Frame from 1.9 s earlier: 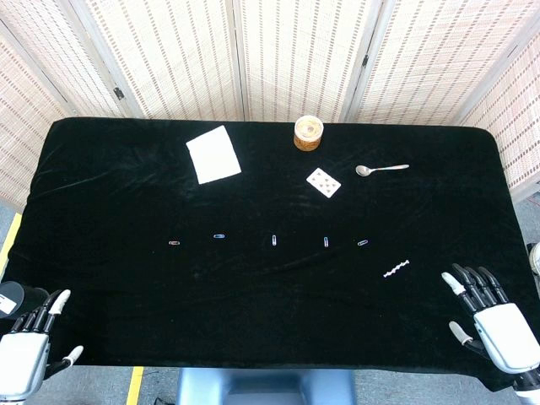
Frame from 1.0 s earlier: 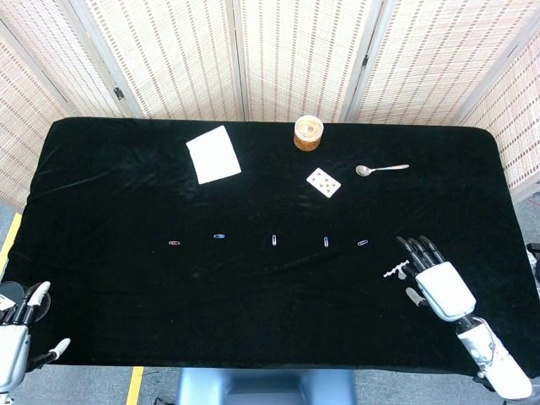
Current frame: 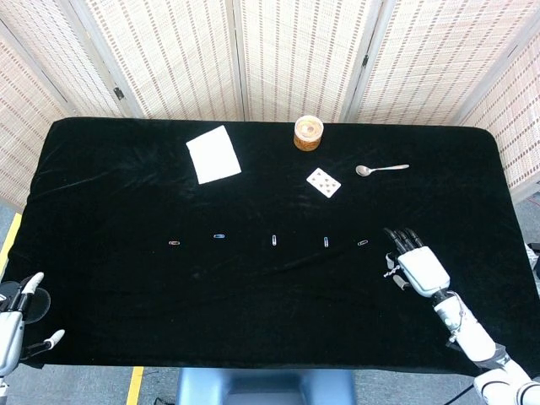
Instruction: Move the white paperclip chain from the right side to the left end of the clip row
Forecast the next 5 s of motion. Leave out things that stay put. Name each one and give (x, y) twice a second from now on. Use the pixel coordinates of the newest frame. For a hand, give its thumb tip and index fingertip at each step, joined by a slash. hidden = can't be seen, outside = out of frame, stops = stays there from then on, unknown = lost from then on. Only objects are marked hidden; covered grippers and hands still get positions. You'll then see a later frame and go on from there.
white beaded chain: (396, 268) (396, 268) (396, 268) (397, 264) (398, 257) (394, 253) (370, 245) (329, 247) (307, 263) (275, 278) (239, 281)
left hand: (63, 331)/(42, 273) (59, 331)/(36, 273) (52, 329)/(26, 272) (51, 329)/(25, 272) (50, 327)/(22, 271) (49, 327)/(21, 271) (45, 327)/(16, 271) (36, 330)/(4, 273) (27, 334)/(1, 276) (16, 339)/(0, 282) outside
right hand: (394, 276)/(391, 267) (390, 277)/(387, 269) (388, 275)/(385, 270) (388, 270)/(387, 265) (388, 264)/(387, 259) (385, 261)/(384, 255) (363, 252)/(361, 247) (322, 253)/(319, 248) (300, 268)/(296, 263) (270, 283)/(264, 278) (238, 287)/(231, 281)

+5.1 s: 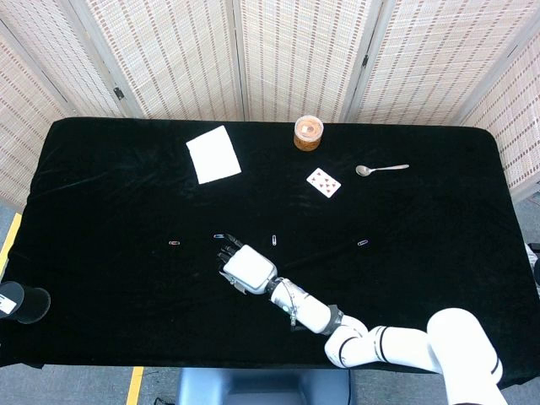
left hand: outside outside (18, 335)/(0, 285) (115, 311)/(112, 283) (184, 305)/(183, 288) (216, 292)/(217, 280) (224, 286)/(224, 275) stops
right hand: (235, 284)/(229, 279) (230, 280)/(197, 251) (281, 263)/(251, 227) (439, 274)/(449, 226) (495, 280)/(529, 231) (519, 281)/(538, 232) (521, 278)/(538, 230) (522, 276)/(538, 228) (521, 274)/(538, 226) (518, 273)/(538, 224) (516, 272)/(538, 223)

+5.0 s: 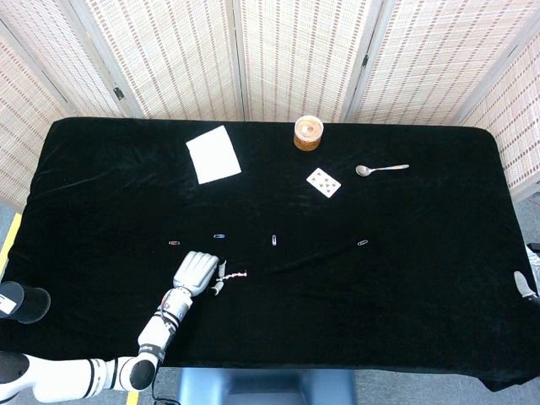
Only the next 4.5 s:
white beaded chain: (231, 276) (227, 271) (221, 265) (205, 254) (183, 242) (175, 240) (170, 240) (167, 238) (143, 256) (151, 274)
blue paperclip: (246, 273) (242, 268) (235, 262) (217, 252) (192, 240) (183, 238) (177, 237) (175, 235) (150, 253) (148, 264)
red paperclip: (174, 243) (174, 243) hidden hidden (174, 243) (176, 243) (174, 242) (172, 241) (148, 259) (153, 265)
left hand: (222, 283)/(221, 276) (218, 278)/(216, 271) (212, 271)/(210, 265) (198, 259)/(195, 252) (179, 246)/(175, 240) (171, 244)/(168, 239) (166, 242)/(162, 237) (164, 241)/(160, 236) (140, 261)/(136, 256) (138, 278)/(121, 224)
right hand: (516, 272)/(538, 223) (511, 271)/(538, 222) (509, 270)/(538, 221) (507, 270)/(538, 220) (502, 269)/(533, 219) (501, 267)/(532, 217) (497, 267)/(526, 217) (496, 267)/(524, 217) (484, 270)/(508, 220) (479, 269)/(502, 219)

